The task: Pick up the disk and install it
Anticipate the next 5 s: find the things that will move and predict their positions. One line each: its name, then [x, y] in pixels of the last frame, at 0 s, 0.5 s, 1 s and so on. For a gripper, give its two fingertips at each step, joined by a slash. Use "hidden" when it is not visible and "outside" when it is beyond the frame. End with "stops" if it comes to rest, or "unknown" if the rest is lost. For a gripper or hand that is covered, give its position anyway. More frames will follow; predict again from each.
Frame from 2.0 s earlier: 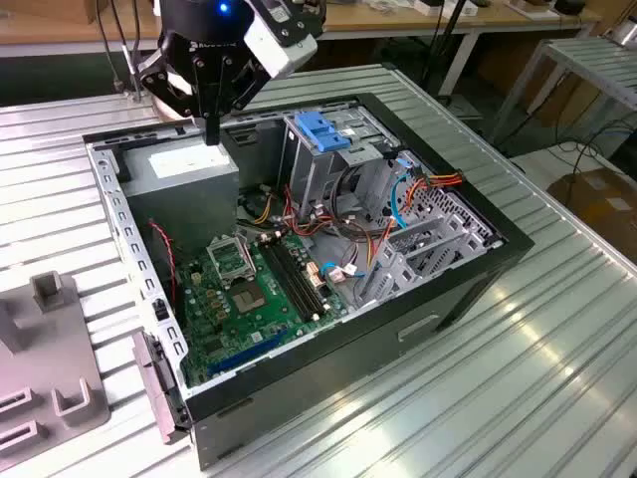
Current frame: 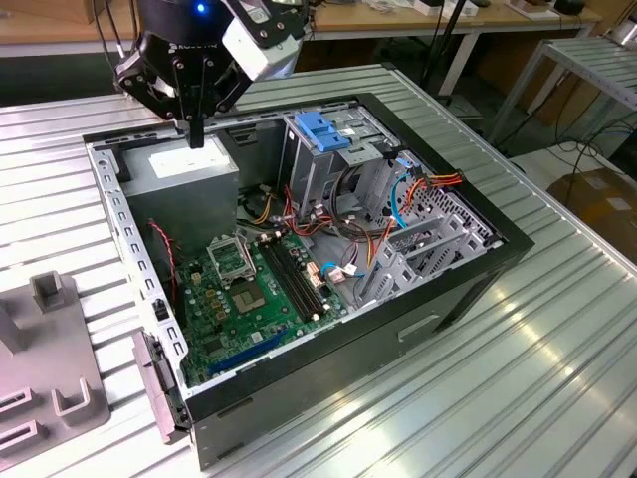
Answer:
gripper: [201, 145]/[200, 145] [194, 147]/[194, 147] [189, 148]/[188, 148] [184, 149]/[183, 149] [179, 150]/[178, 150] [173, 151]/[172, 151] [164, 153]/[163, 153] [147, 155]/[146, 155] [131, 158]/[130, 158] [113, 159]/[112, 159] [97, 161]/[96, 161]

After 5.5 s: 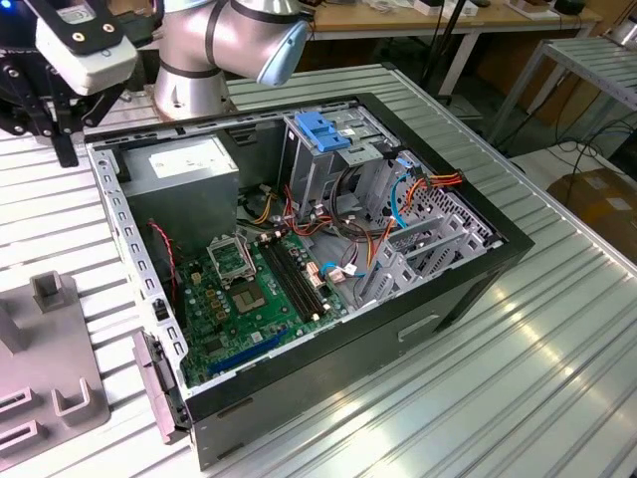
gripper: [74, 166]/[73, 166] [49, 170]/[48, 171] [24, 175]/[23, 175] outside outside outside outside outside outside outside outside

